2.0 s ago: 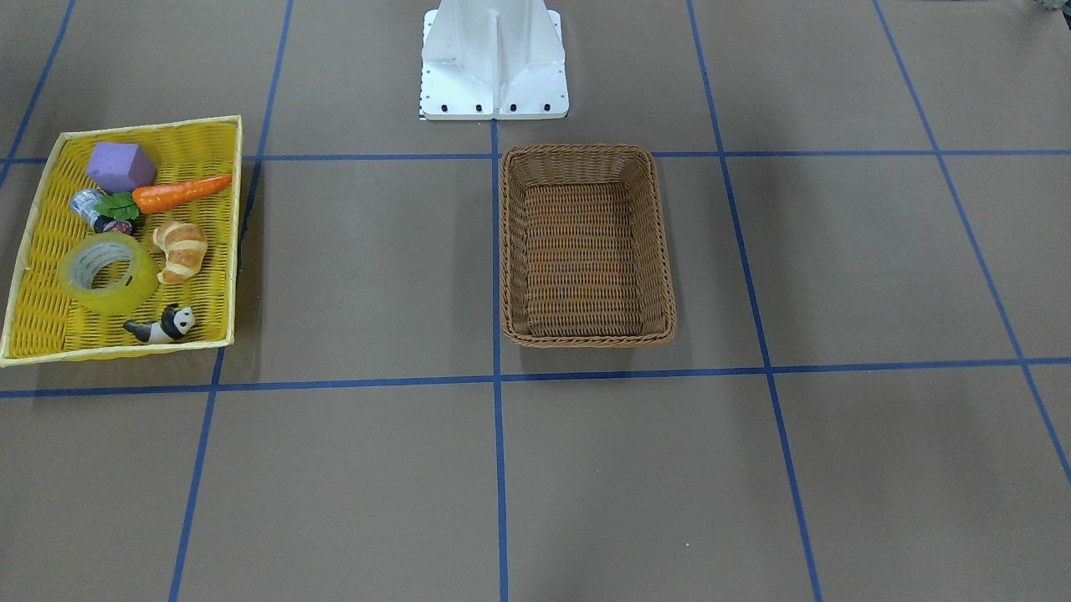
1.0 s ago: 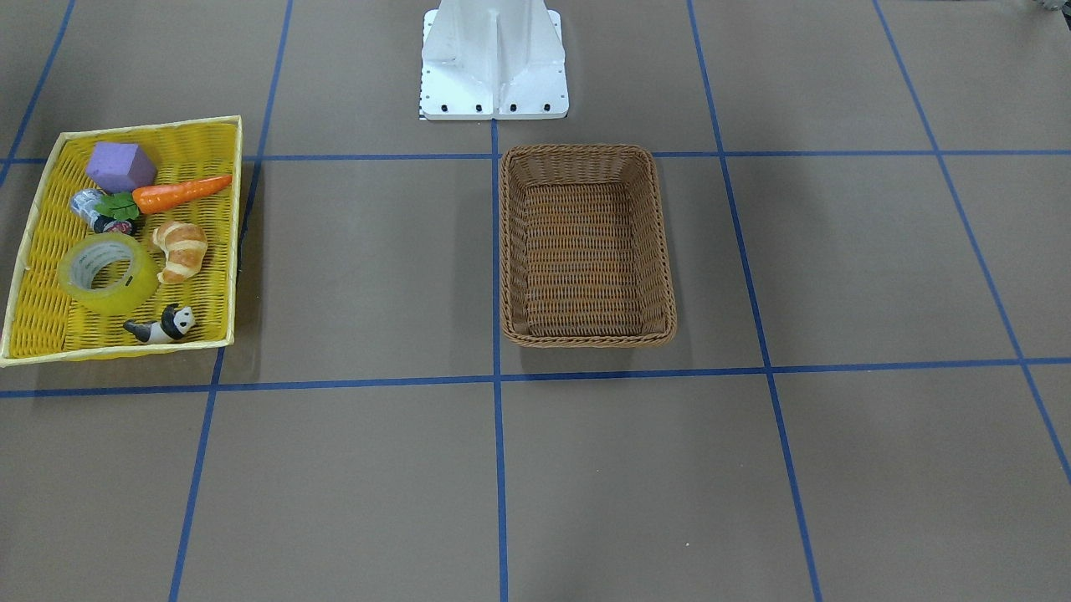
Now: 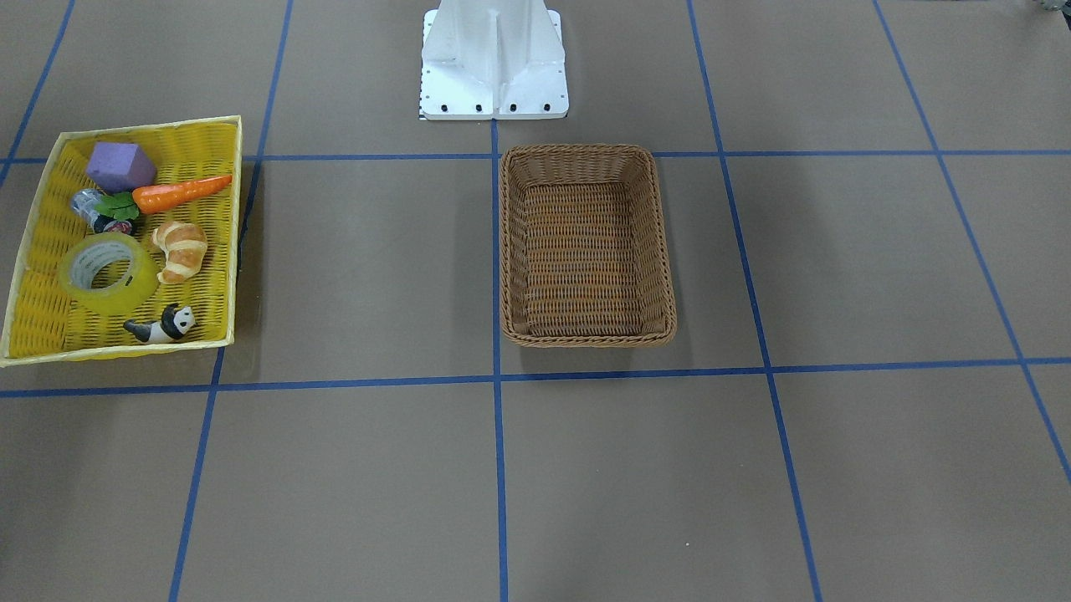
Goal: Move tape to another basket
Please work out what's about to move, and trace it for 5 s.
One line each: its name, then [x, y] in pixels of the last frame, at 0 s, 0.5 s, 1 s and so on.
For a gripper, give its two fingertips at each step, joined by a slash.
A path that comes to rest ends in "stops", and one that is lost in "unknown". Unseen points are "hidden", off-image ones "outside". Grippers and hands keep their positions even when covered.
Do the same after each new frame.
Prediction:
yellow tape roll: [109, 273] [109, 273] [110, 273] [112, 272] [115, 272] [91, 282] [147, 288] [206, 293] [292, 281] [410, 250] [528, 218]
robot's left gripper: outside outside outside outside outside outside outside [1051, 270]/[977, 227] [780, 232]/[727, 172] [646, 209]/[598, 144] [615, 210]/[566, 146]
robot's right gripper: outside [51, 265]/outside [88, 264]/[34, 300] [107, 271]/[59, 305] [98, 290]/[84, 301] [45, 301]/[30, 310] [60, 321]/[42, 330] [176, 311]/[159, 320] [350, 301]/[332, 309] [455, 260]/[438, 269] [498, 234]/[482, 243]

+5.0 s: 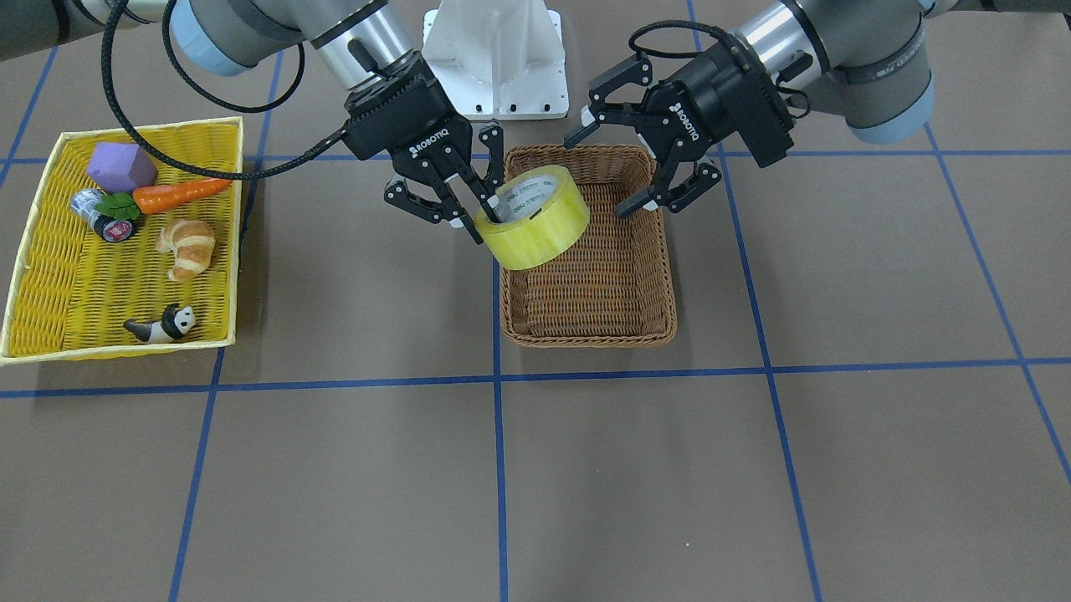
yellow tape roll: [532, 217] [538, 208] [544, 198] [550, 193] [558, 202] [565, 211] [556, 215] [559, 226] [570, 241] [581, 256] [586, 263]
robot's left gripper: [615, 210]/[566, 147] [615, 218]/[566, 157] [594, 210]/[560, 167] [589, 204]/[561, 170] [605, 211]/[580, 183] [603, 218]/[580, 199] [588, 220]/[566, 205] [587, 233]/[565, 220] [586, 241]/[563, 225] [620, 258]/[578, 227] [733, 311]/[682, 283]
robot's right gripper: [498, 233]/[482, 243] [508, 216]/[492, 226] [518, 206]/[501, 217] [502, 180]/[449, 214] [328, 273]/[250, 297] [85, 323]/outside outside outside outside outside outside

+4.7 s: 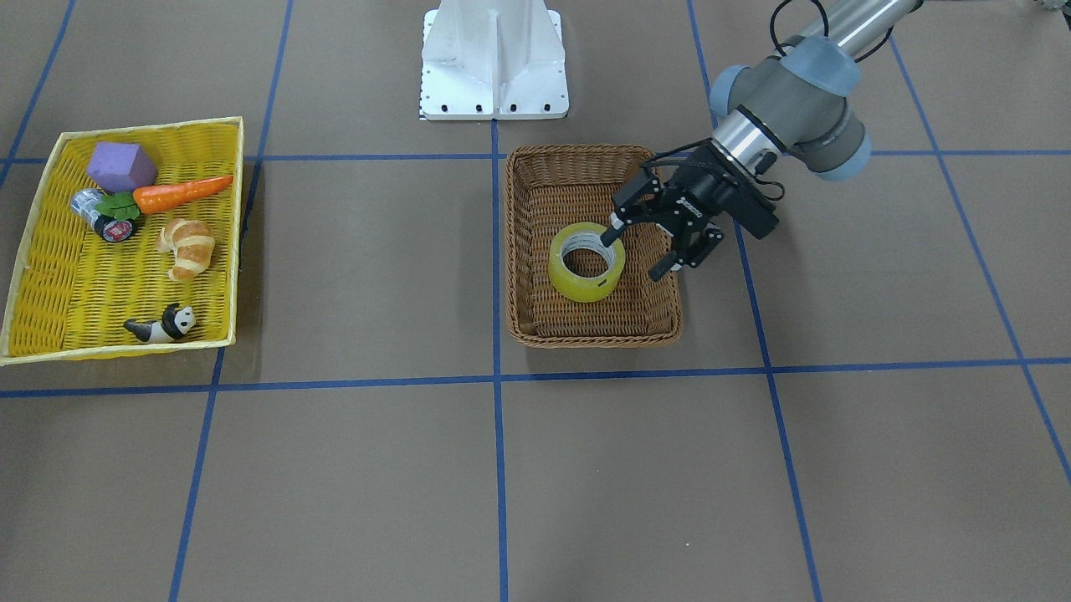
robot's left gripper: [659, 281]/[614, 249] [837, 338]/[776, 313] outside/[1015, 318] outside outside outside stops

